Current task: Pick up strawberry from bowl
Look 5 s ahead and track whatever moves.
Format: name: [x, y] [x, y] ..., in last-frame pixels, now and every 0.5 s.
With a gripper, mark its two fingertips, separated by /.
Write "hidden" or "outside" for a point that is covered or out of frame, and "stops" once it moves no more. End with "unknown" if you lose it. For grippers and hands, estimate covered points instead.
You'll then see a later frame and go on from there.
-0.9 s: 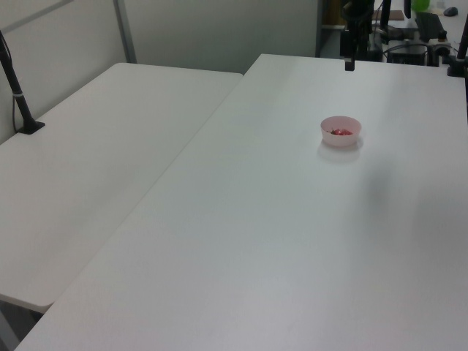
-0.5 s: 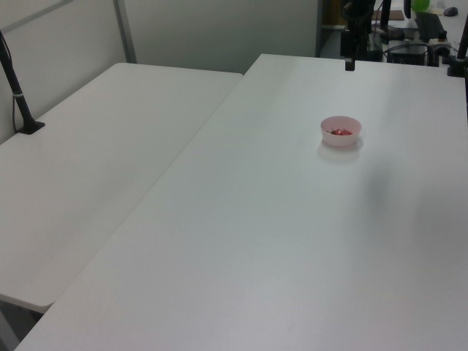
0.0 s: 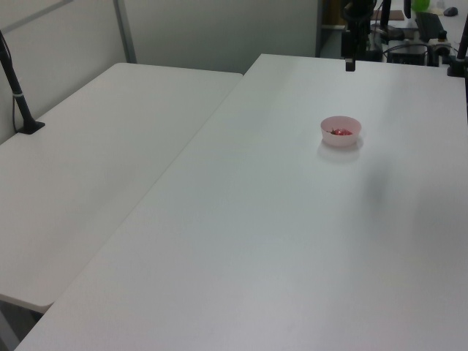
red strawberry: [341, 135] [341, 135] [341, 135] [341, 135] [341, 135] [341, 135] [350, 107] [378, 92] [395, 95] [394, 104] [392, 107]
gripper: [361, 55]/[351, 70] [351, 66]/[345, 81] [338, 107]/[338, 120] [338, 121]/[342, 132] [338, 128]/[343, 139] [338, 134]/[341, 140] [340, 108]/[343, 114] [376, 93]/[377, 99] [396, 95]/[396, 102] [395, 96]/[394, 107] [381, 50]/[373, 62]

